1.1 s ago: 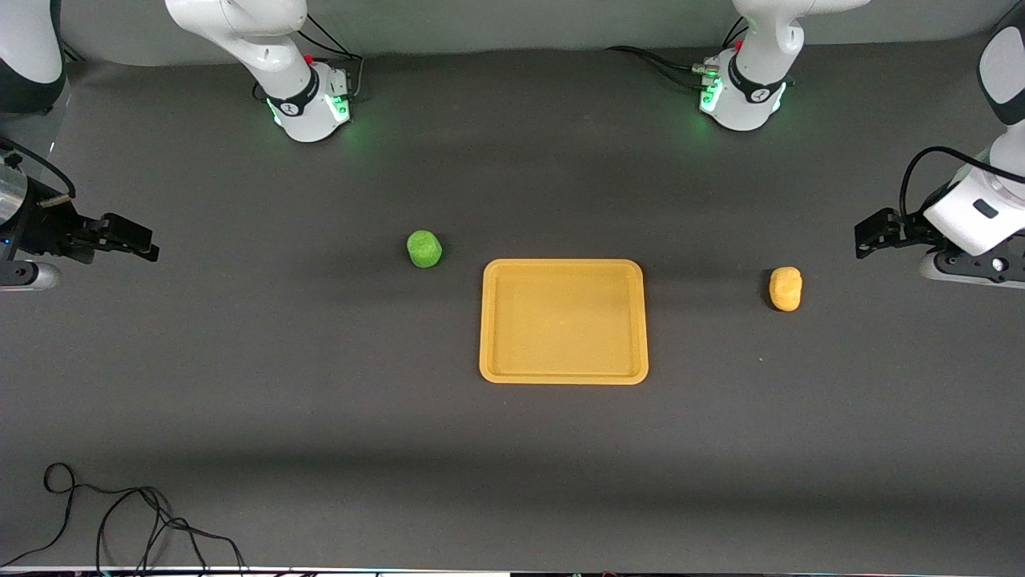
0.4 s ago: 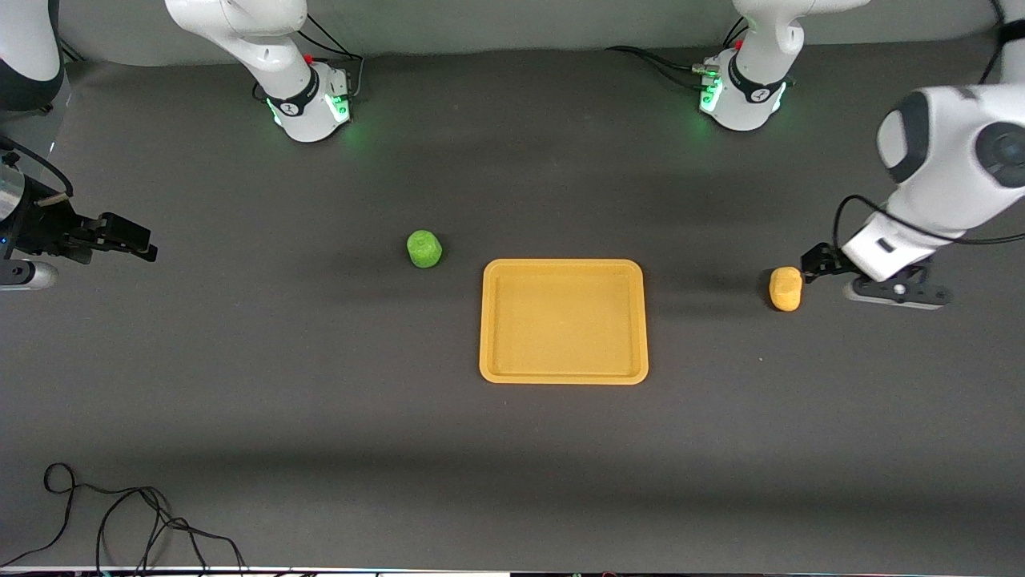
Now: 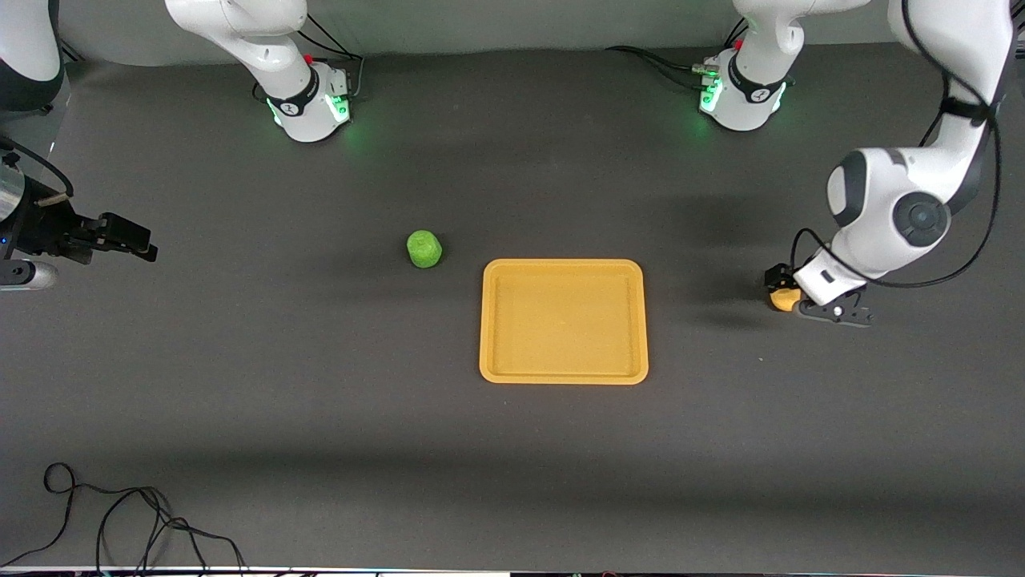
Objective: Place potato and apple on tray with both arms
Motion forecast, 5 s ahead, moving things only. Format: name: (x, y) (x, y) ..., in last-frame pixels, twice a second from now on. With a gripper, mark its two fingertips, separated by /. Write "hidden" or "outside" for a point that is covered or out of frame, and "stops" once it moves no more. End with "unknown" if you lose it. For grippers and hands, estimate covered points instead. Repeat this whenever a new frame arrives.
yellow potato: (785, 288) (781, 286) (743, 291) (687, 299) (631, 308) (626, 309) (620, 311) stops
green apple: (423, 248) (423, 248) (423, 248) (423, 248) (423, 248) (423, 248) (423, 248) (423, 248) (417, 248) (398, 247) (413, 264)
robot's left gripper: (769, 289)/(812, 295) (759, 290)/(785, 295) (777, 286)/(806, 290) (718, 296)/(747, 298) (619, 319)/(645, 318) (599, 318)/(627, 318) (602, 322)/(647, 321) (786, 309)/(844, 311) (852, 299)/(914, 306) (844, 272)/(906, 279) (841, 252)/(902, 258)
robot's right gripper: (94, 258)/(153, 256) (158, 254)/(213, 250) (313, 217)/(367, 218) (353, 187)/(404, 187) (373, 198)/(418, 197) (393, 233)/(434, 232) (395, 254)/(434, 254) (399, 256)/(435, 256) (411, 257)/(438, 256) (380, 252)/(413, 254) (385, 261)/(423, 263)

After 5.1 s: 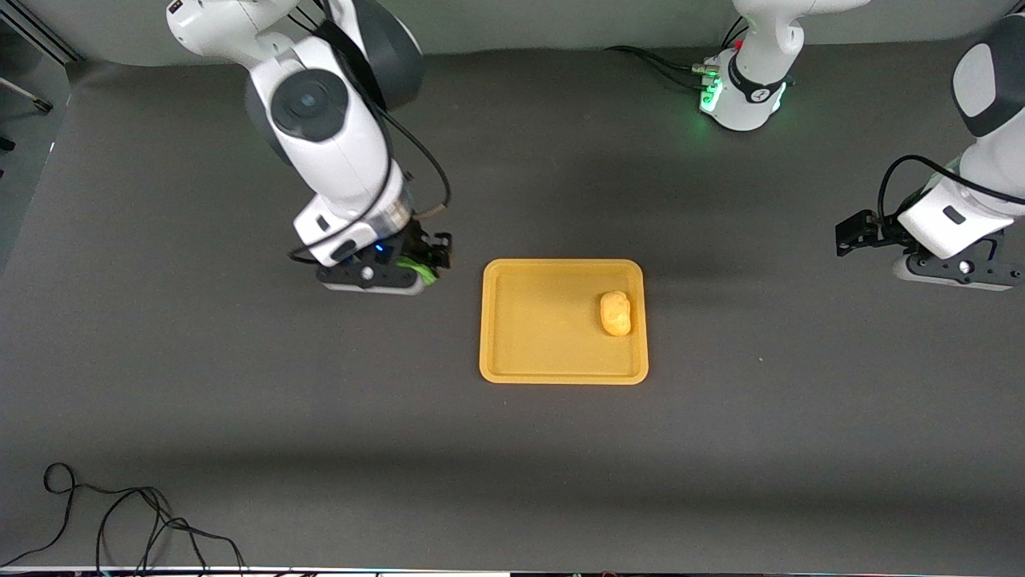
green apple: (418, 269) (504, 290) (553, 295) (553, 316) stops
robot's left gripper: (842, 250)/(903, 257) (850, 250)/(913, 258) (856, 246)/(921, 254) (851, 252)/(914, 260) (851, 253)/(914, 261) (852, 253)/(915, 261) (854, 254)/(918, 262) (856, 254)/(920, 262) (859, 255)/(924, 263) (860, 257)/(925, 265) (870, 261)/(939, 271)
robot's right gripper: (400, 271)/(438, 274) (498, 281)/(534, 285) (531, 305)/(563, 309) (537, 321)/(567, 324) (535, 324)/(573, 326) (506, 301)/(557, 308) (395, 261)/(454, 267) (212, 253)/(272, 255) (114, 260)/(173, 260) (101, 259)/(159, 259) (96, 260)/(155, 259)

